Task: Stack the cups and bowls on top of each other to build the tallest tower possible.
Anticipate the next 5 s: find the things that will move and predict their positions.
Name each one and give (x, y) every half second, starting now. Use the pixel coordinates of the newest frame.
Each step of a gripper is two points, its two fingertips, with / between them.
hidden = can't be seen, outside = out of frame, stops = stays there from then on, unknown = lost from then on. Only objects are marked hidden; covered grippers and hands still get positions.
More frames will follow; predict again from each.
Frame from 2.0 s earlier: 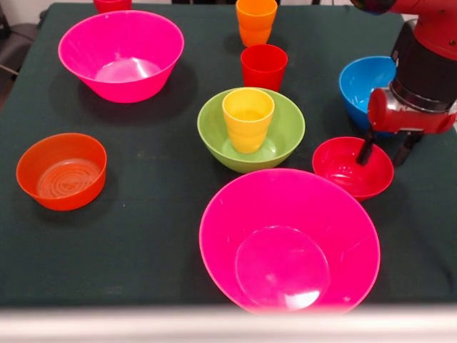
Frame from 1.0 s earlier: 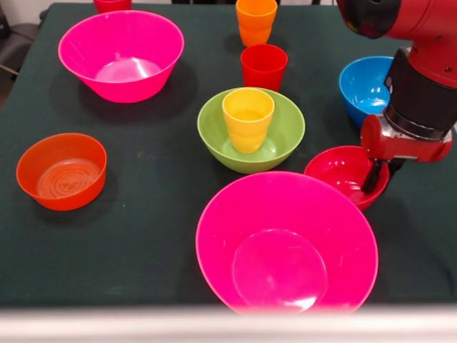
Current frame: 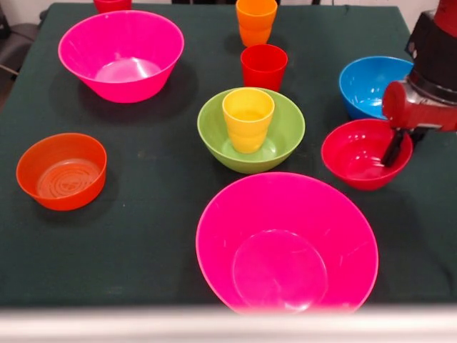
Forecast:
small red bowl: (366, 154) (391, 140) (390, 128) (382, 115) (369, 104) (335, 99) (289, 96) (265, 95) (259, 96) (258, 97) (255, 94)
gripper: (397, 167)/(397, 167) (423, 153)/(423, 153) (424, 136)/(424, 136) (412, 127)/(412, 127) (401, 120)/(401, 120) (365, 117)/(365, 117) (315, 115)/(315, 115) (295, 115)/(295, 115) (292, 116)/(292, 116) (290, 117)/(290, 117) (287, 113)/(287, 113)

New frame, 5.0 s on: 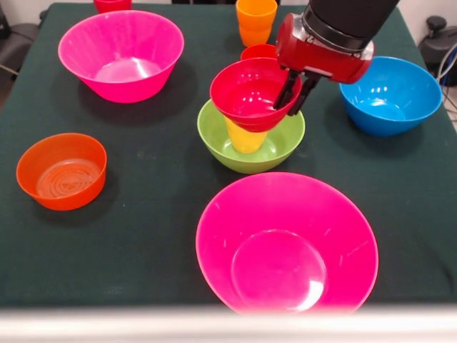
small red bowl: (255, 94) (251, 86) (248, 82) (247, 79) (246, 81) (243, 90) stops
gripper: (287, 114)/(287, 114) (281, 106)/(281, 106) (277, 101)/(277, 101) (275, 98)/(275, 98) (275, 99)/(274, 99) (289, 109)/(263, 102) (290, 113)/(263, 106) (294, 105)/(266, 97) (295, 77)/(267, 68) (302, 51)/(272, 42) (305, 14)/(275, 4)

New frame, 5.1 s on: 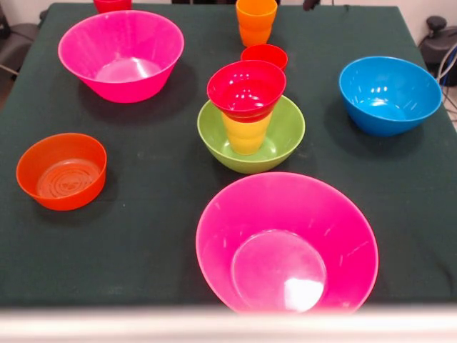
gripper: (305, 7)/outside (314, 2)/outside outside outside outside outside (286, 4)/(286, 4) (283, 11)/(283, 11) (279, 16)/(279, 16) (276, 18)/(276, 18) (275, 20)/(275, 20)

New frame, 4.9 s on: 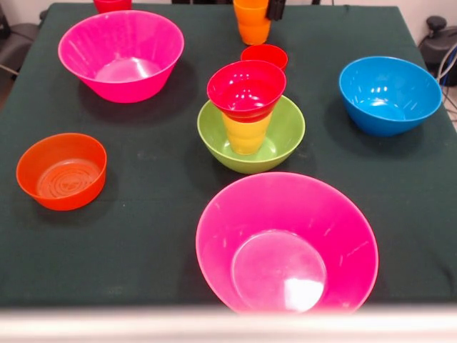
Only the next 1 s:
orange cup: (253, 17) (249, 13) (228, 15)

